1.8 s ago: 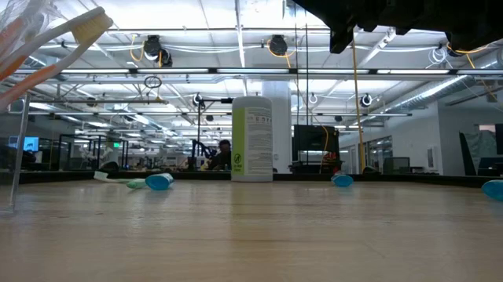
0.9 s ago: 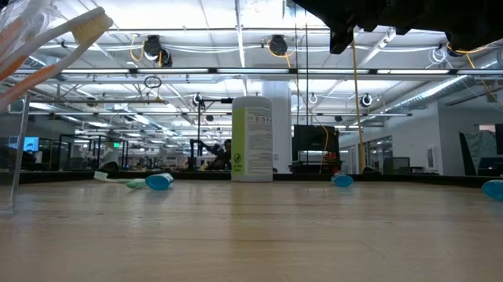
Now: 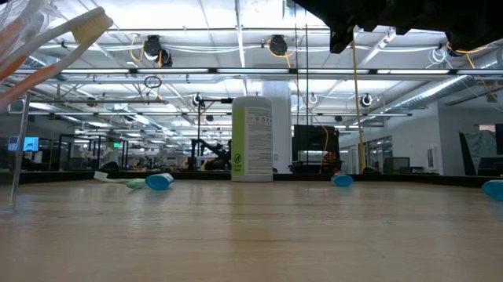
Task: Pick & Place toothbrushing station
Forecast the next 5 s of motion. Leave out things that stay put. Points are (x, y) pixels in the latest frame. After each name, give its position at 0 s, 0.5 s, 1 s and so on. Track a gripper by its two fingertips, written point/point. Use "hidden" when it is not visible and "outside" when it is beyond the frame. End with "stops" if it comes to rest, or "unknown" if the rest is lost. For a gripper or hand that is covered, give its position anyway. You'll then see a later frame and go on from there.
green and white toothbrush: (123, 179) (123, 179) (123, 179) (123, 179) (123, 179) (123, 179) (132, 179) (151, 179) (154, 179) (150, 179) (143, 180)
robot's left gripper: outside outside outside (176, 61)/(187, 56) (99, 134)/(118, 137) (97, 160)/(119, 160) (107, 174)/(129, 172) (146, 182)/(165, 178) (142, 184)/(161, 181) (146, 191)/(151, 190) (154, 190)/(155, 190)
robot's right gripper: outside outside outside/(294, 7) stops

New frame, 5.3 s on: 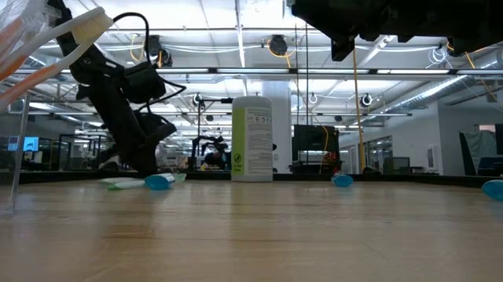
green and white toothbrush: (136, 180) (121, 181) (110, 181) (124, 179) (164, 179) (160, 179) (154, 179) (150, 179) (157, 179) (163, 178) (165, 177)
robot's left gripper: (157, 179)/(157, 179) (142, 182)/(152, 180) (132, 193)/(138, 194) (139, 191)/(139, 191) (169, 130)/(169, 130) (158, 166)/(166, 164) (154, 194)/(163, 196) (158, 196)/(159, 197) (182, 137)/(182, 137) (175, 133)/(180, 131) (193, 176)/(204, 175)

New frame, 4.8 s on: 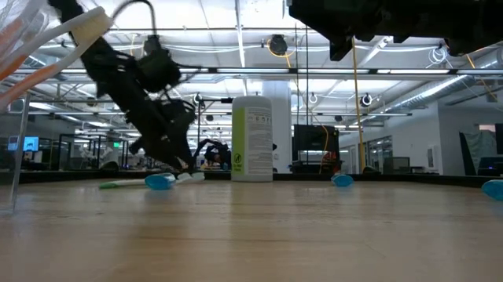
green and white toothbrush: (167, 178) (162, 175) (156, 172) (161, 125) hidden hidden hidden hidden hidden hidden hidden
robot's left gripper: (182, 165)/(193, 161) (191, 185)/(202, 186) (197, 184)/(199, 185) (211, 107)/(212, 107) outside outside outside outside outside outside outside

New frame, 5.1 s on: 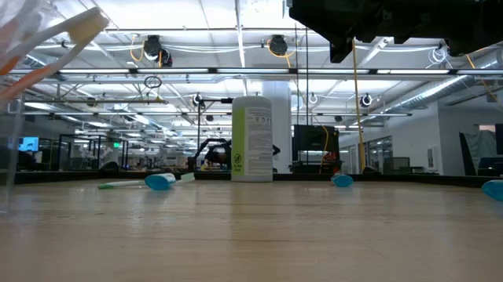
orange and white toothbrush: (54, 64) (49, 59) (46, 54) stops
orange and white toothbrush: (47, 36) (42, 31) (39, 27) stops
robot's left gripper: outside outside outside outside outside outside outside (214, 67)/(227, 57) (196, 152)/(211, 154) (185, 172)/(200, 175) (179, 184)/(194, 188)

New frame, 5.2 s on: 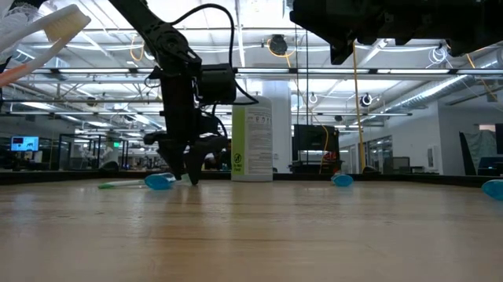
green and white toothbrush: (147, 182) (144, 182) (139, 97) (136, 30) hidden hidden hidden hidden hidden hidden hidden
robot's left gripper: (179, 186)/(191, 190) (188, 180)/(191, 181) (200, 97)/(203, 96) outside outside outside outside outside outside outside outside

